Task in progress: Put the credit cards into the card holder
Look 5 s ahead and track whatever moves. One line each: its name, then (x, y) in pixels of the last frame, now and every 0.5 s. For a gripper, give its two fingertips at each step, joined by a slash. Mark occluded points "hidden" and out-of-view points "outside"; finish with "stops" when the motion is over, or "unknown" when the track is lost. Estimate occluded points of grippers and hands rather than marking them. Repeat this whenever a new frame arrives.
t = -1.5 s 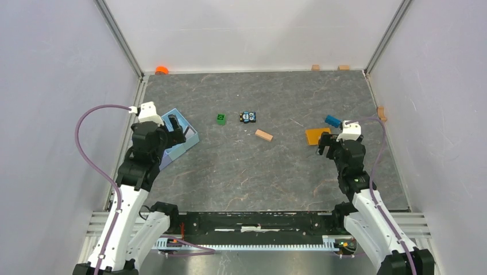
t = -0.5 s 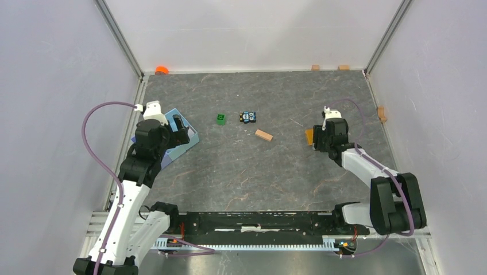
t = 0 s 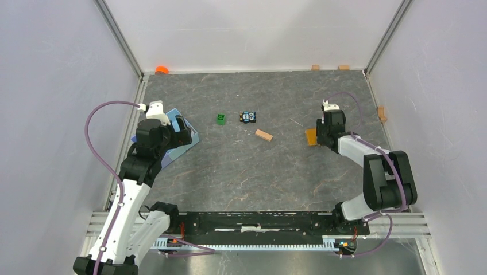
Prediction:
orange card holder: (318, 136) (311, 139) (304, 142) (278, 162) (267, 169) (271, 174) (280, 172) (279, 172) (276, 171) stops
robot's left gripper: (167, 133)/(189, 129) (172, 133)/(193, 130) (189, 135)/(207, 135) (221, 144)/(234, 151) (231, 163)/(244, 163) (235, 164)/(247, 162) (255, 172)/(266, 171) (267, 169)/(267, 169) (263, 168)/(263, 168) stops
robot's right gripper: (320, 138)/(326, 138) (321, 137)/(321, 137) (304, 142)/(304, 142) (276, 144)/(276, 144) (267, 153)/(267, 153) (280, 162)/(280, 162) (296, 170)/(296, 170) (299, 170)/(302, 170) (287, 156)/(294, 155) (282, 176)/(286, 176) (282, 169)/(286, 169)

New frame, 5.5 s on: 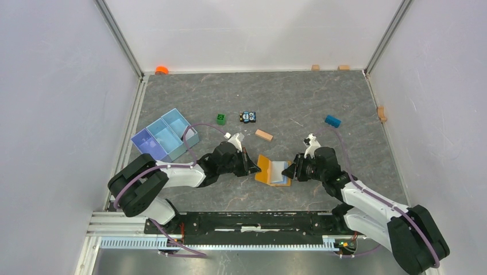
robot's left gripper: (260, 170)/(260, 170) (260, 170)/(260, 170) (257, 172)/(257, 172) (257, 173)/(257, 173) (257, 172)/(257, 172) (248, 168)/(257, 167) (254, 167)/(268, 167) (256, 170)/(267, 169) stops
robot's right gripper: (282, 172)/(285, 172) (283, 175)/(286, 175) (280, 174)/(283, 174) (273, 171)/(277, 170) (269, 172)/(273, 171) (274, 172)/(278, 172) (271, 170)/(272, 170) (268, 170)/(269, 170) (281, 170)/(281, 170) (281, 159)/(286, 158) (270, 172)/(274, 170)

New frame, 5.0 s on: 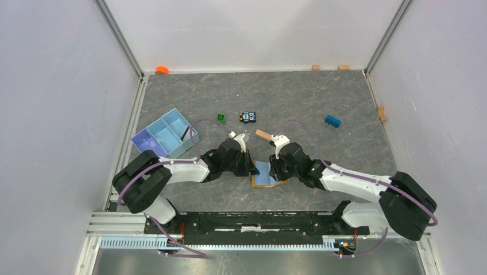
robot's left gripper: (258, 172)/(258, 172) (248, 170)/(255, 171) (232, 153)/(246, 154) (195, 132)/(211, 128) (186, 133)/(201, 128) (187, 133)/(200, 128) (192, 131)/(202, 127) (194, 128)/(200, 126) (194, 126)/(197, 125) (192, 128)/(193, 128) (185, 126)/(185, 126)
robot's right gripper: (270, 173)/(275, 170) (272, 175)/(280, 171) (266, 173)/(273, 168) (259, 171)/(267, 165) stops

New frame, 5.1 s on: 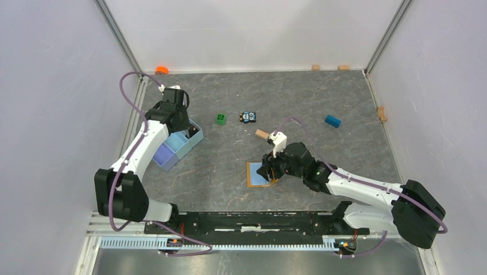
orange card holder: (265, 174) (265, 174) (269, 173) (266, 173) (265, 174) (264, 174) (263, 175) (264, 175) (266, 174) (273, 172) (278, 170)
silver credit card: hidden (202, 123) (249, 149) (259, 159) (260, 165) (260, 170) (260, 174) hidden hidden hidden hidden
robot's left gripper: (184, 126)/(184, 126) (202, 120)/(202, 120) (247, 147)/(247, 147) (255, 155)/(255, 155) (259, 162)/(259, 162) (249, 155)/(257, 158) (234, 164)/(245, 162) (232, 166)/(244, 162) (238, 165)/(248, 162) (247, 172)/(256, 168) (262, 172)/(269, 168)
robot's right gripper: (257, 171)/(266, 164) (264, 171)/(273, 165) (277, 171)/(288, 166) (272, 163)/(284, 154) (264, 167)/(268, 160) (264, 165)/(264, 165) (257, 167)/(257, 167) (256, 170)/(256, 170) (269, 164)/(269, 164) (277, 164)/(277, 164) (284, 162)/(284, 162)

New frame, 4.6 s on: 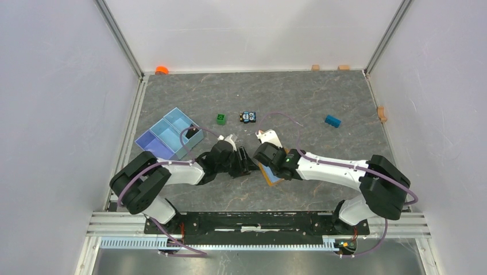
silver credit card: hidden hidden (288, 164) (288, 164) (285, 166) (282, 169) (280, 172) (279, 173) (279, 172) stops
robot's left gripper: (251, 172)/(259, 168) (265, 170)/(272, 167) (271, 168)/(272, 168) (269, 167)/(269, 167) (265, 168)/(265, 168) (263, 168)/(263, 168) stops

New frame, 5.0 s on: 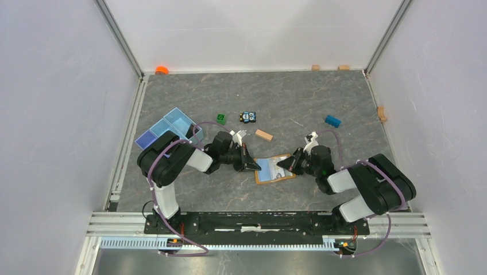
silver credit card: (276, 169) (274, 170) (272, 171) (271, 171) (270, 171) (269, 172) (266, 173) (263, 175) stops
robot's right gripper: (278, 163)/(278, 163) (276, 164)/(276, 164) (274, 164)/(274, 164) (273, 164)/(273, 164) (274, 163)/(276, 164) (270, 162)/(275, 162) (266, 164)/(273, 163) (263, 166)/(268, 166) (262, 167)/(268, 167) (265, 171)/(271, 171) (263, 173)/(268, 173)

